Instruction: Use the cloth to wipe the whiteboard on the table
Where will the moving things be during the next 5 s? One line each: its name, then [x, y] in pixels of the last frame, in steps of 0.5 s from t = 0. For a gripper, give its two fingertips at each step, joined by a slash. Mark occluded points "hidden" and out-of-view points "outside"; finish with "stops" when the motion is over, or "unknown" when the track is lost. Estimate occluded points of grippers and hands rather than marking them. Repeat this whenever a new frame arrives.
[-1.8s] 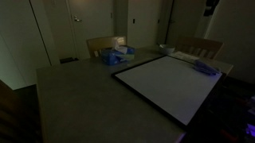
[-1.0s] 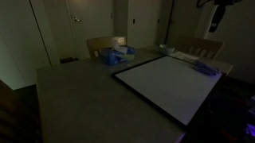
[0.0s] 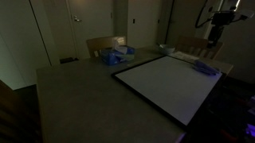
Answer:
blue cloth: [206, 68] [206, 68] [206, 68] [206, 68] [206, 68] [206, 68] [206, 68] [205, 68] [204, 67] [202, 67] [198, 65]
gripper: [213, 45]/[210, 47] [214, 52]/[211, 55] [216, 56]/[212, 59] [214, 62]/[211, 65] [212, 64]/[210, 67] [212, 67]/[210, 70] [211, 70]/[210, 71] [211, 70]/[211, 71] [210, 70]/[209, 70] [207, 69]/[207, 69] [203, 67]/[203, 68]

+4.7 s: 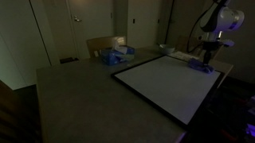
blue cloth: [200, 66] [196, 64] [191, 62] [186, 61] [182, 59] [176, 57] [174, 57] [171, 57] [170, 58] stops
gripper: [205, 68]/[205, 68] [200, 66]/[200, 67] [195, 64]/[195, 65] [191, 63]/[191, 63] [185, 61]/[185, 62] [179, 59]/[179, 60] [179, 59]/[179, 59] [175, 59]/[175, 59] [171, 59]/[170, 59] [170, 59]/[170, 60] [176, 62]/[176, 62]

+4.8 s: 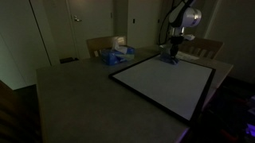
blue cloth: [169, 59] [173, 60] [176, 61] [181, 63] [189, 67] [197, 70] [197, 71] [194, 70] [187, 68] [181, 66] [178, 65]
gripper: [173, 60]/[173, 61] [179, 63]/[179, 64] [179, 63]/[179, 64] [185, 65]/[185, 65] [198, 69]/[198, 70] [205, 72]/[205, 72] [202, 74]/[202, 74] [199, 73]/[199, 73] [192, 71]/[192, 71] [185, 68]/[185, 68] [182, 67]/[182, 67]

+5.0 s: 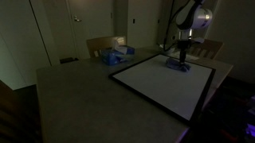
blue cloth: [178, 65] [173, 63] [168, 61] [165, 60] [162, 60] [158, 60] [156, 60] [154, 60] [158, 63] [163, 64] [165, 66]
gripper: [182, 67]/[182, 67] [177, 65]/[177, 65] [173, 63]/[172, 64] [169, 62]/[169, 63] [166, 62]/[166, 62] [163, 61]/[163, 62] [162, 62]/[162, 62] [159, 62]/[159, 63] [163, 64]/[163, 64] [168, 64]/[168, 65] [170, 67]/[170, 68]

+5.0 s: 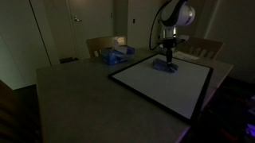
blue cloth: [165, 66] [174, 69] [186, 72] [197, 75] [204, 76] [209, 77] [203, 78] [193, 79] [183, 78] [179, 77] [175, 75]
gripper: [170, 67]/[170, 68] [178, 71]/[178, 71] [191, 72]/[191, 72] [203, 73]/[203, 74] [211, 74]/[211, 74] [214, 74]/[215, 74] [210, 75]/[210, 75] [199, 78]/[199, 78] [188, 79]/[188, 79] [184, 78]/[184, 78] [179, 75]/[180, 75]

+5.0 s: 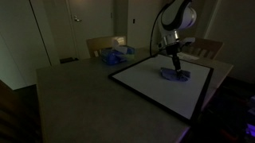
blue cloth: [175, 75] [170, 73] [166, 72] [163, 71] [160, 70] [158, 69] [157, 69] [152, 68] [146, 66] [142, 66] [141, 67]
gripper: [179, 75]/[180, 75] [175, 74]/[175, 74] [170, 72]/[170, 73] [168, 72]/[168, 72] [164, 71]/[164, 71] [163, 70]/[162, 71] [163, 70]/[162, 71] [157, 69]/[157, 69] [151, 67]/[151, 68] [147, 67]/[146, 68] [145, 69]/[145, 69]

